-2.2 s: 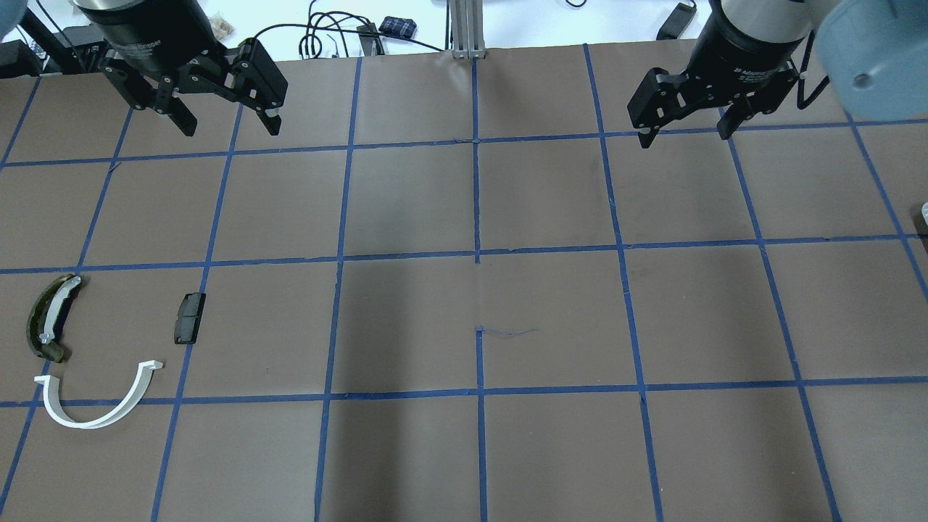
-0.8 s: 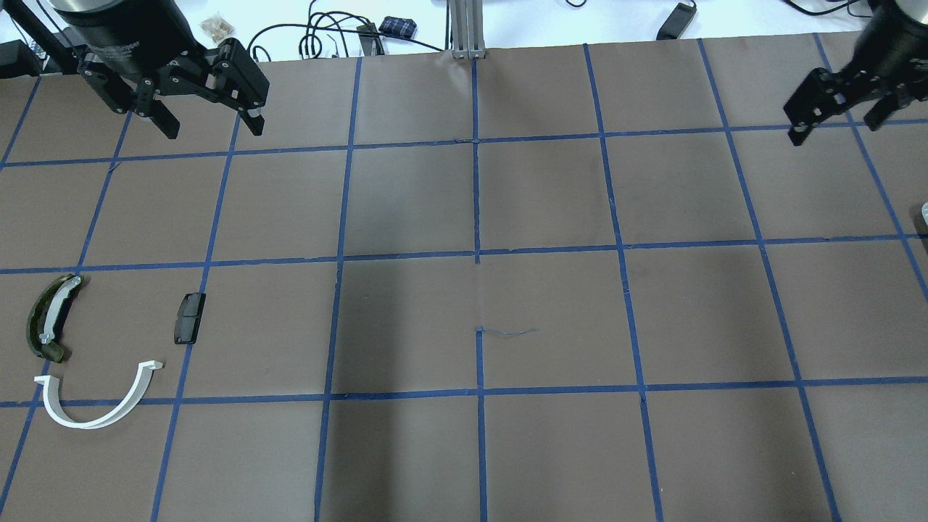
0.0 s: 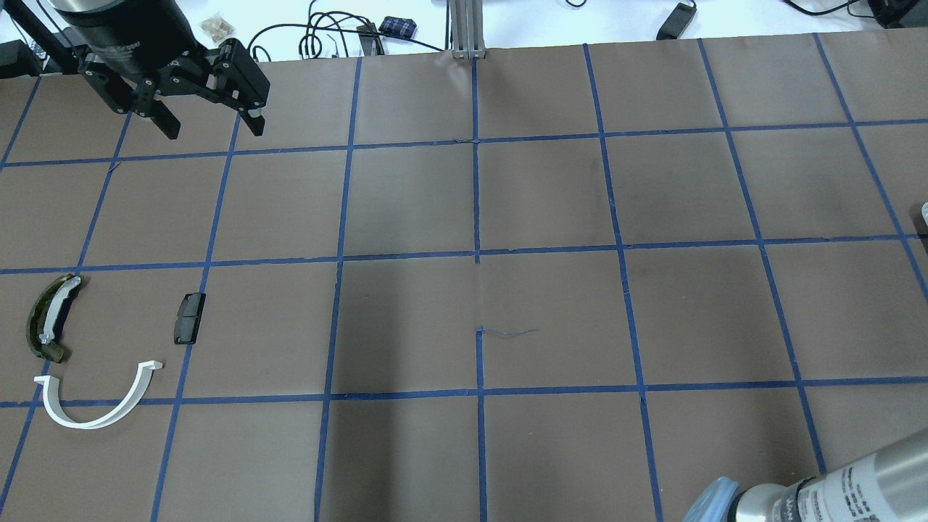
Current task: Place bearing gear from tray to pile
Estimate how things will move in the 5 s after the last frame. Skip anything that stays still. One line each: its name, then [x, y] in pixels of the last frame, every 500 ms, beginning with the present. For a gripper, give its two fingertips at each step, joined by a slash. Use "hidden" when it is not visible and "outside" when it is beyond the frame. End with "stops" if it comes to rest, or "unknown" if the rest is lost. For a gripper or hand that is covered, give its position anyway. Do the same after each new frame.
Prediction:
small black bearing gear: hidden hidden hidden hidden hidden hidden [848, 175] [713, 166] [578, 172] [494, 218] [465, 249]
robot's right gripper: outside outside outside outside outside outside [866, 181]/[869, 170] [690, 151]/[698, 143] [542, 183]/[554, 178] [462, 231]/[474, 228] [474, 231]/[509, 222]

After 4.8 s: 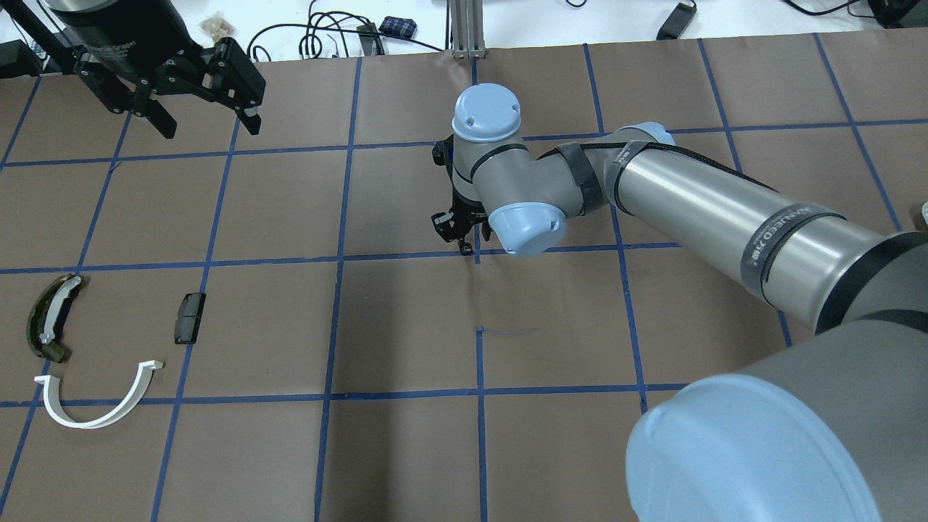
small black bearing gear: [465, 249] [465, 249] [465, 249] [465, 249] [465, 249] [465, 249] [465, 249] [465, 249] [465, 249] [460, 240] [369, 216]
small black bearing gear: hidden hidden hidden hidden hidden hidden hidden hidden hidden [883, 174] [739, 169]
robot's left gripper: [178, 133]/[255, 129] [178, 132]/[255, 129] [178, 133]/[255, 129] [220, 133]/[292, 126] [369, 176]/[429, 167] [425, 220]/[478, 213] [440, 245]/[488, 241] [448, 252]/[486, 249] [456, 254]/[479, 252] [456, 247]/[469, 246] [374, 219]/[387, 219]
robot's right gripper: [464, 241]/[486, 235] [527, 193]/[577, 181] [704, 157]/[754, 139] [903, 207]/outside outside outside outside outside outside [900, 179]/[912, 173] [732, 170]/[744, 166]

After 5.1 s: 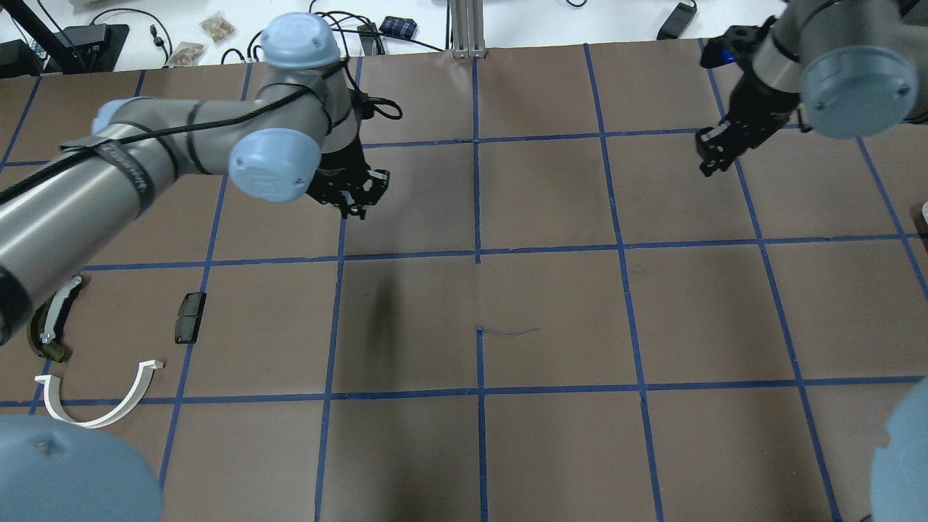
small black bearing gear: [352, 212] [213, 245] [149, 278] [129, 311] [131, 320] [132, 320] [132, 320] hidden hidden hidden hidden
small black bearing gear: [712, 168] [555, 213] [488, 240] [475, 257] stops
robot's left gripper: [349, 216]/[362, 216] [211, 242]/[225, 243] [107, 288]/[120, 290] [113, 323]/[124, 324] [116, 308]/[138, 310] [185, 228]/[225, 229] [324, 212]/[369, 207] [418, 241]/[460, 233] [448, 258]/[488, 252] [459, 266]/[484, 263] [465, 262]/[478, 260]
robot's right gripper: [701, 173]/[714, 169] [525, 210]/[539, 207] [469, 256]/[482, 254] [467, 232]/[509, 229] [534, 173]/[598, 172] [628, 159]/[703, 151] [638, 154]/[714, 148] [639, 153]/[715, 147] [638, 152]/[715, 146] [639, 148]/[716, 141] [631, 143]/[707, 141]

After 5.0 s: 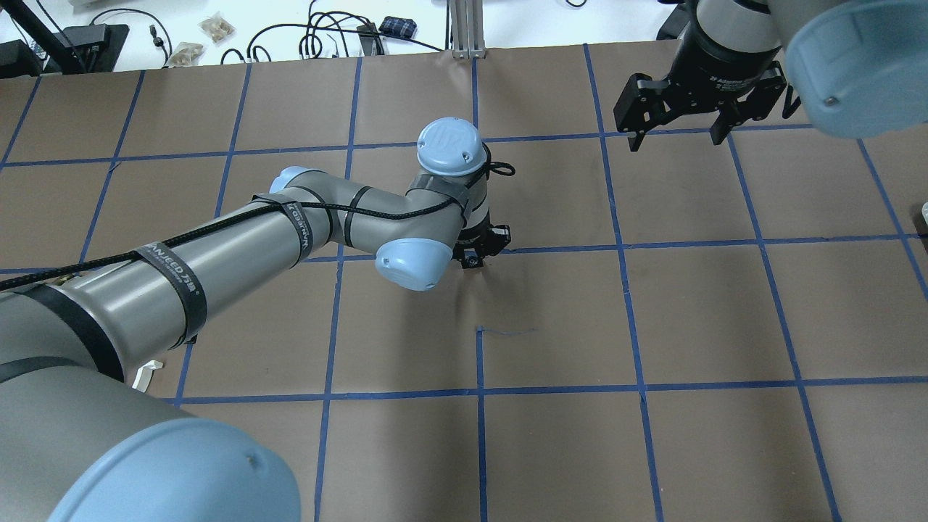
small black bearing gear: [471, 262] [444, 249] [329, 225] [193, 272] [121, 309] [106, 321] [112, 320] stops
robot's left gripper: [466, 262]/[478, 261] [449, 250]/[462, 248] [319, 225]/[333, 225] [177, 272]/[189, 273] [111, 314]/[122, 316] [95, 325]/[107, 327] [107, 319]/[117, 321] [107, 317]/[117, 319] [100, 309]/[119, 313] [115, 270]/[146, 276] [176, 205]/[227, 206]

